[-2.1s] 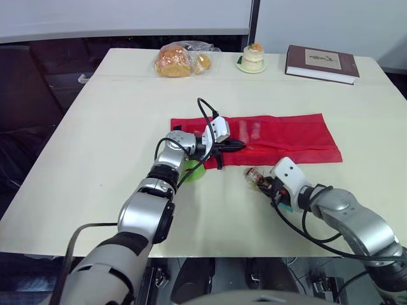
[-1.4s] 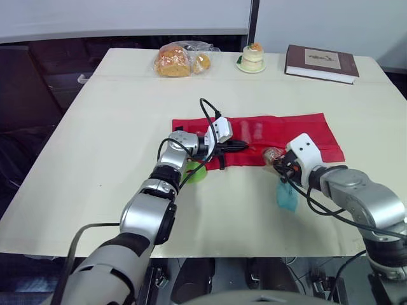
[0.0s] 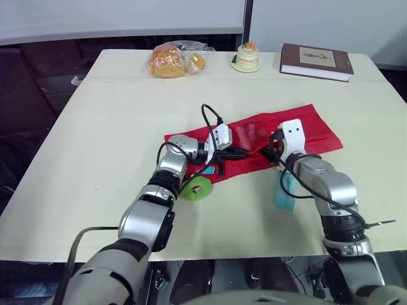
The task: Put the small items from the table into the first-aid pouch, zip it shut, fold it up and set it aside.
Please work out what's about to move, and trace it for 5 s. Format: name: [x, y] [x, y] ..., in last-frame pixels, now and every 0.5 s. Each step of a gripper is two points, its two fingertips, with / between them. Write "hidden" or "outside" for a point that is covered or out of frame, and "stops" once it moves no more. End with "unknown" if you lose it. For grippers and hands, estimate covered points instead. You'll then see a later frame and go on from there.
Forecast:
red first-aid pouch: [249, 147] [248, 147] [246, 147] [239, 146] [230, 146] [220, 145] [214, 144] stops
small plastic-wrapped roll: [262, 135] [261, 133] [259, 132] [252, 133] [244, 136] [234, 137] [227, 136] hidden hidden [229, 131] [229, 131]
green ring zipper pull: [196, 188] [195, 187] [195, 187] [183, 184] [168, 178] [152, 173] [142, 170] stops
left gripper: [249, 152]/[249, 155] [248, 151]/[248, 154] [247, 150]/[247, 153] [236, 150]/[236, 154] [223, 151]/[222, 154] [210, 150]/[209, 153] [202, 145]/[202, 154] [237, 136]/[237, 158] [265, 137]/[266, 162] [267, 146]/[268, 154] [269, 147]/[269, 150]
right gripper: [259, 146]/[265, 141] [258, 144]/[265, 140] [259, 145]/[265, 140] [288, 159]/[296, 152] [349, 192]/[366, 170] [376, 212]/[399, 181] [371, 211]/[393, 178] [352, 205]/[374, 172] [342, 197]/[369, 168] [340, 196]/[369, 169] [323, 196]/[352, 177]

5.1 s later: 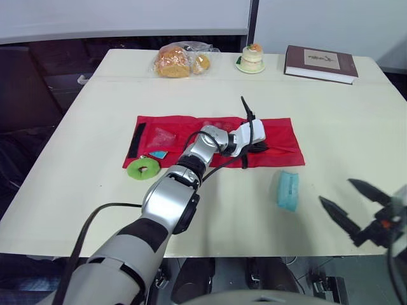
red first-aid pouch: [214, 142] [215, 142] [217, 143] [219, 144] [223, 145] [226, 147] [229, 148] [233, 150] [245, 152] [270, 156] [293, 160]
small plastic-wrapped roll: [229, 131] [229, 131] [231, 131] [233, 133] [237, 134] [240, 136] [243, 137] [246, 139] [257, 142] [280, 148] [302, 151]
light blue packet: [288, 191] [288, 190] [287, 181] [287, 168] [286, 157] [285, 147] [287, 141] [291, 143] [303, 146] [327, 151] [351, 154]
green ring zipper pull: [143, 168] [144, 168] [145, 168] [147, 169] [148, 170] [150, 171] [152, 172] [155, 172] [164, 175] [183, 179] [207, 184]
left gripper: [269, 146]/[269, 149] [271, 147]/[271, 150] [272, 147]/[272, 150] [275, 149]/[275, 152] [279, 151]/[279, 154] [283, 153]/[283, 156] [286, 153]/[287, 157] [291, 152]/[293, 158] [277, 151]/[279, 163] [237, 147]/[235, 173] [214, 144]/[215, 173]
right gripper: [319, 196]/[348, 179] [281, 202]/[302, 193] [287, 192]/[297, 189] [288, 179]/[297, 174] [287, 170]/[294, 166] [287, 160]/[292, 157] [287, 158]/[292, 155] [301, 164]/[311, 161] [322, 171]/[333, 168] [351, 178]/[356, 175] [371, 185]/[380, 181]

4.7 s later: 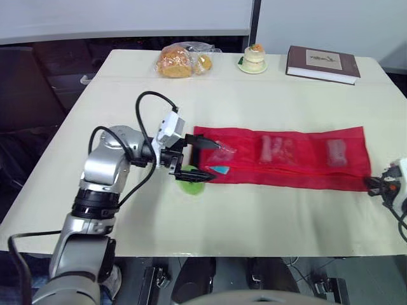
red first-aid pouch: [280, 158] [301, 161] [303, 162] [302, 162] [302, 161] [308, 160] [307, 159] [306, 159] [303, 158] [296, 158] [288, 157]
small plastic-wrapped roll: [289, 150] [310, 152] [312, 153] [311, 153] [310, 152] [316, 150] [314, 150] [314, 150] [313, 151] [306, 150] [297, 150]
light blue packet: [336, 152] [360, 156] [361, 156] [360, 156] [359, 156] [365, 157] [363, 156] [363, 156] [362, 155] [355, 154] [347, 154]
green ring zipper pull: [191, 180] [218, 186] [218, 186] [219, 186] [219, 185] [225, 183] [226, 181] [241, 178] [281, 170] [325, 169] [369, 168]
left gripper: [221, 146]/[217, 177] [209, 143]/[214, 170] [200, 156]/[212, 165] [212, 156]/[218, 162] [224, 156]/[225, 159] [229, 152]/[230, 156] [228, 152]/[229, 155] [228, 154]/[229, 157] [225, 154]/[226, 157] [217, 155]/[218, 157] [209, 155]/[209, 158]
right gripper: [363, 180]/[366, 177] [376, 188]/[390, 183] [332, 177]/[357, 152] [306, 185]/[326, 155] [280, 193]/[294, 158] [215, 211]/[221, 180] [216, 202]/[223, 181] [236, 186]/[240, 180] [276, 173]/[283, 169] outside outside

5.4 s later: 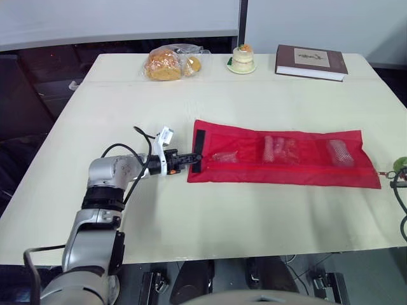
red first-aid pouch: [281, 156] [270, 158] [267, 158] [271, 159] [271, 158] [274, 158] [271, 158] [258, 160] [254, 161] [256, 161] [258, 161]
small plastic-wrapped roll: [291, 149] [280, 150] [278, 150] [282, 151] [281, 150] [281, 150] [288, 152] hidden hidden hidden hidden
light blue packet: [340, 153] [328, 152] [325, 152] [331, 154] [329, 152] [329, 149] [320, 139] hidden hidden hidden hidden
green ring zipper pull: [405, 168] [378, 172] [378, 172] [383, 175] [378, 173] [370, 171] [357, 133] [296, 175] [268, 201] [270, 198] [271, 195]
left gripper: [202, 156]/[202, 158] [191, 160]/[191, 163] [186, 159]/[186, 161] [202, 142]/[205, 166] [225, 144]/[223, 176] [231, 143]/[229, 177] [231, 142]/[229, 174] [230, 141]/[229, 173] [223, 145]/[223, 171] [212, 152]/[213, 169] [201, 160]/[204, 167]
right gripper: outside [382, 173]/[386, 170] [359, 182]/[389, 185] [346, 177]/[363, 183] [345, 174]/[349, 172] [341, 168]/[345, 166] [330, 157]/[334, 154] [304, 172]/[308, 170] [294, 182]/[300, 174] [296, 183]/[305, 163] [298, 184]/[311, 153]

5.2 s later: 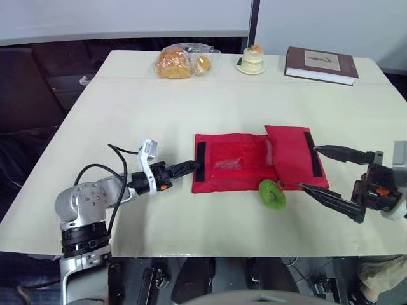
red first-aid pouch: [259, 161] [259, 161] [252, 160] [237, 158] [221, 155] [233, 152] [247, 152] [252, 155] [255, 156] stops
green ring zipper pull: [272, 194] [273, 195] [270, 196] [260, 198] [251, 200] [250, 200] [252, 200] [254, 201] stops
left gripper: [196, 163]/[200, 166] [204, 167]/[206, 169] [203, 165]/[204, 168] [189, 155]/[189, 158] [175, 146]/[175, 148] [209, 144]/[209, 146] [242, 146]/[242, 149] [255, 152]/[255, 155] [265, 157]/[266, 160] [268, 156]/[272, 161] [271, 160]/[274, 166]
right gripper: [298, 184]/[313, 149] [292, 183]/[305, 147] [281, 179]/[292, 146] [264, 168]/[271, 149] [248, 157]/[249, 151] [243, 154]/[244, 151] [255, 153]/[256, 150] [293, 154]/[294, 151] [323, 169]/[336, 153] [325, 176]/[347, 151] [327, 181]/[349, 156]

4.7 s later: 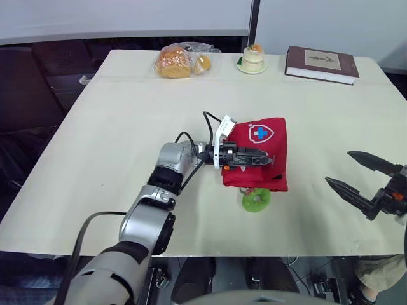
red first-aid pouch: [256, 154] [257, 154] [258, 154] [257, 156] [256, 157] [259, 156] [263, 156] [264, 157] [262, 158] [261, 157] [258, 156]
green ring zipper pull: [256, 199] [257, 199] [257, 199] [257, 200] [257, 201] [258, 201] [261, 202] stops
left gripper: [268, 154]/[273, 161] [273, 165]/[275, 169] [277, 175]/[277, 178] [284, 171]/[284, 174] [287, 180]/[286, 182] [287, 157]/[287, 159] [283, 133]/[284, 136] [269, 123]/[270, 126] [250, 120]/[251, 124] [220, 127]/[223, 140] [210, 132]/[213, 157]
right gripper: [325, 177]/[347, 152] [328, 184]/[350, 159] [332, 192]/[353, 165] [336, 193]/[359, 166] [338, 196]/[361, 169] [338, 195]/[362, 169] [338, 194]/[362, 168] [339, 192]/[362, 166] [336, 189]/[359, 164] [323, 179]/[343, 161] [294, 176]/[303, 167]

